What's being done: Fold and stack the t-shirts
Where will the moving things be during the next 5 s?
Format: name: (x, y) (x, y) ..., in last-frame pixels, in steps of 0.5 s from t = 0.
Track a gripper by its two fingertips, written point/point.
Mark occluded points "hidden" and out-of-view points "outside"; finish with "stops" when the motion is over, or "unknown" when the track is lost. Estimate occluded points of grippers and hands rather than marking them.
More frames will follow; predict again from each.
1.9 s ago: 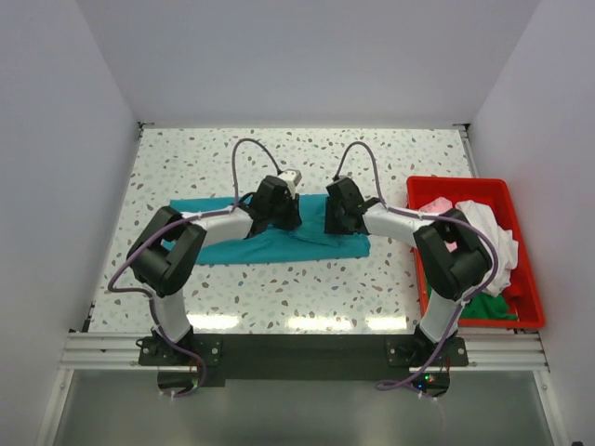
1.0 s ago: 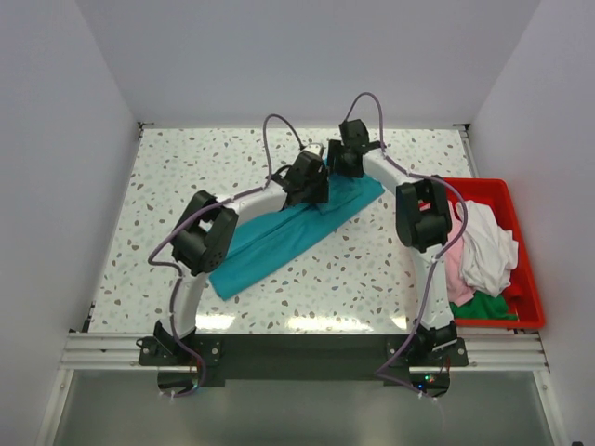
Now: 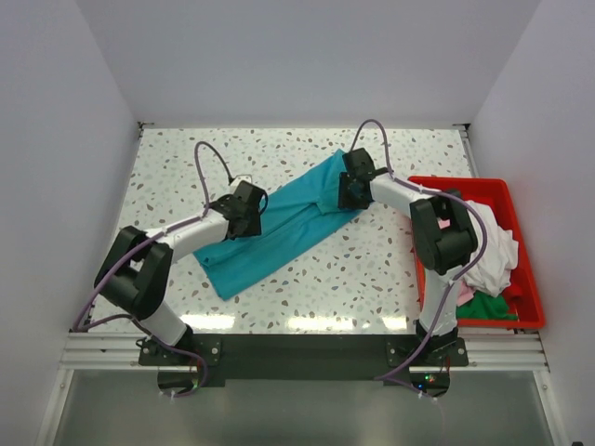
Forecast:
teal t-shirt: (280, 225) (287, 216) (303, 213) (311, 214) stops
robot's left gripper: (236, 230)/(253, 229) (240, 244)/(253, 243) (297, 254)/(314, 252) (284, 244)/(299, 242) (292, 278)/(303, 280) (300, 281)/(311, 284) (266, 277)/(284, 276) (267, 282)/(283, 280) (271, 281)/(286, 279) (277, 282)/(283, 282) (278, 289)/(278, 289)
robot's right gripper: (341, 207)/(352, 207) (335, 184)/(345, 185) (319, 158)/(336, 158) (337, 161)/(352, 161) (346, 263)/(350, 263) (347, 267)/(351, 267) (338, 278)/(350, 278) (335, 286)/(347, 286) (338, 287)/(343, 287) (342, 287)/(343, 287) (346, 291)/(346, 291)

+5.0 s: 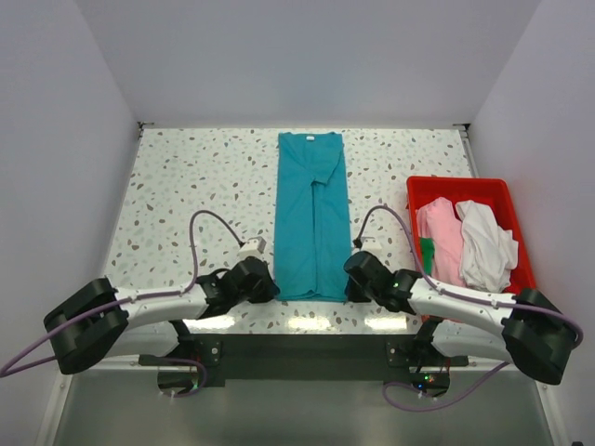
teal t-shirt: (311, 217) (310, 229) (308, 207) (307, 197) stops
robot's left gripper: (278, 289)/(278, 289) (275, 295)/(275, 295) (277, 229)/(277, 229) (276, 198)/(276, 198) (262, 188)/(281, 182) (287, 195)/(287, 194) (286, 188)/(288, 188) (286, 188)/(287, 188) (280, 188)/(287, 186) (274, 178)/(286, 177) (284, 188)/(290, 188)
robot's right gripper: (346, 291)/(346, 291) (342, 296)/(342, 296) (333, 231)/(333, 231) (335, 195)/(335, 195) (332, 189)/(351, 191) (314, 200)/(319, 200) (311, 194)/(315, 194) (323, 190)/(327, 190) (324, 187)/(333, 188) (325, 183)/(335, 183) (323, 194)/(333, 193)

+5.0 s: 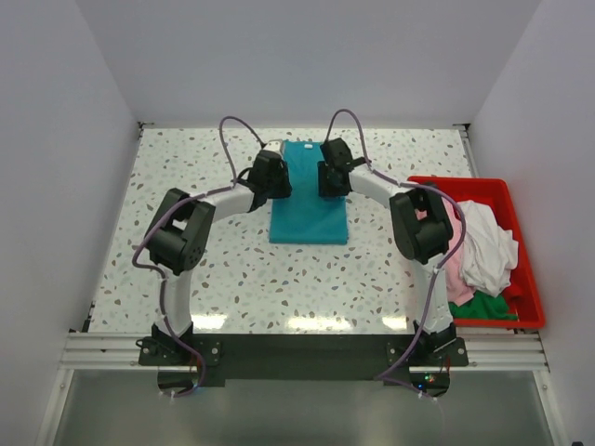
teal t-shirt: (309, 193) (308, 198) (304, 222) (300, 233) (298, 234) (298, 234) (298, 234) (298, 236) (297, 249) (302, 239) (304, 224)
robot's left gripper: (284, 188)/(290, 188) (280, 193)/(284, 193) (270, 227)/(274, 226) (265, 236)/(270, 235) (245, 244)/(261, 239) (245, 288)/(259, 282) (254, 288)/(264, 284) (262, 289)/(265, 288) (262, 303)/(262, 303) (275, 268)/(276, 268) (277, 212)/(278, 212)
robot's right gripper: (323, 194)/(333, 193) (327, 195)/(337, 195) (322, 232)/(333, 231) (331, 231)/(343, 232) (336, 250)/(349, 251) (339, 282)/(351, 284) (333, 285)/(342, 287) (333, 287)/(337, 288) (333, 299)/(333, 299) (337, 273)/(337, 273) (337, 215)/(337, 215)

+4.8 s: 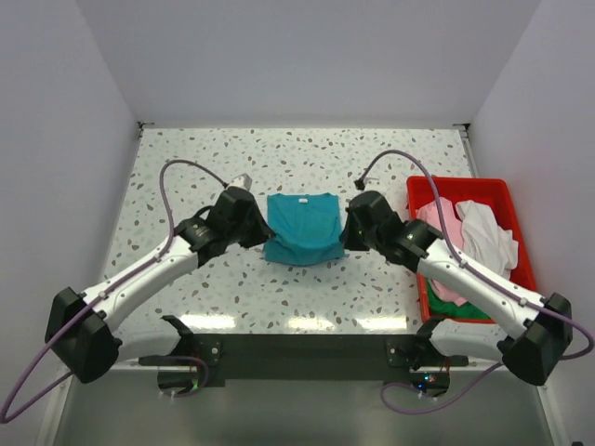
teal t-shirt: (304, 230) (304, 213) (304, 199) (304, 204) (305, 232) (306, 239) (306, 239) (306, 238) (306, 238) (307, 230) (307, 227)
robot's left gripper: (273, 235)/(273, 235) (278, 175)/(282, 173) (253, 164)/(271, 155) (289, 188)/(298, 186) (285, 243)/(295, 242) (276, 201)/(289, 201) (272, 211)/(285, 213) (274, 212)/(282, 213) (275, 213)/(275, 213) (269, 197)/(269, 197) (257, 196)/(274, 193)
robot's right gripper: (341, 238)/(341, 238) (334, 174)/(334, 175) (337, 169)/(356, 173) (309, 198)/(321, 198) (317, 246)/(329, 245) (322, 213)/(334, 212) (333, 215)/(344, 215) (331, 216)/(336, 215) (333, 214)/(333, 214) (339, 197)/(339, 197) (333, 197)/(345, 198)

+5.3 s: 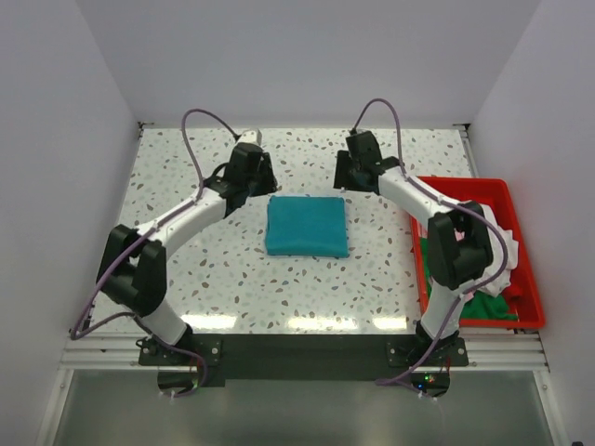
teal t-shirt: (307, 227) (309, 229) (309, 229) (306, 228) (306, 227) (302, 222) (264, 196) (202, 176) (186, 171) stops
robot's left gripper: (264, 184)/(276, 183) (302, 238)/(303, 238) (304, 245)/(309, 245) (256, 215)/(273, 209) (260, 227)/(279, 222) (276, 218)/(277, 218) (220, 182)/(220, 182) (170, 196)/(170, 195) (161, 195)/(166, 179) (173, 158)/(189, 146) (190, 185)/(211, 180)
robot's right gripper: (337, 185)/(352, 186) (322, 214)/(329, 214) (323, 221)/(329, 221) (317, 214)/(323, 215) (315, 210)/(322, 211) (313, 205)/(320, 205) (314, 191)/(321, 191) (313, 195)/(320, 195) (310, 196)/(317, 196) stops

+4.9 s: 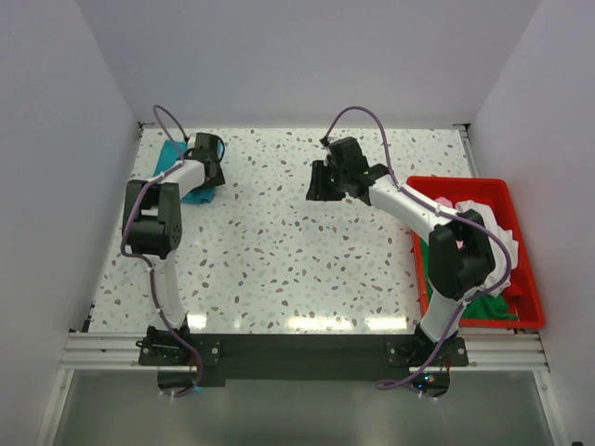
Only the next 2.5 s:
teal t-shirt: (185, 171) (172, 166) (160, 163) (152, 162) stops
robot's left gripper: (192, 188)/(212, 184) (182, 174)/(202, 171) (163, 174)/(183, 172) (158, 172)/(180, 170) (190, 141)/(216, 136) (253, 217)/(280, 220)
robot's right gripper: (308, 197)/(316, 197) (311, 203)/(320, 203) (311, 205)/(319, 205) (309, 204)/(318, 204) (321, 189)/(332, 189) (355, 221)/(368, 221)

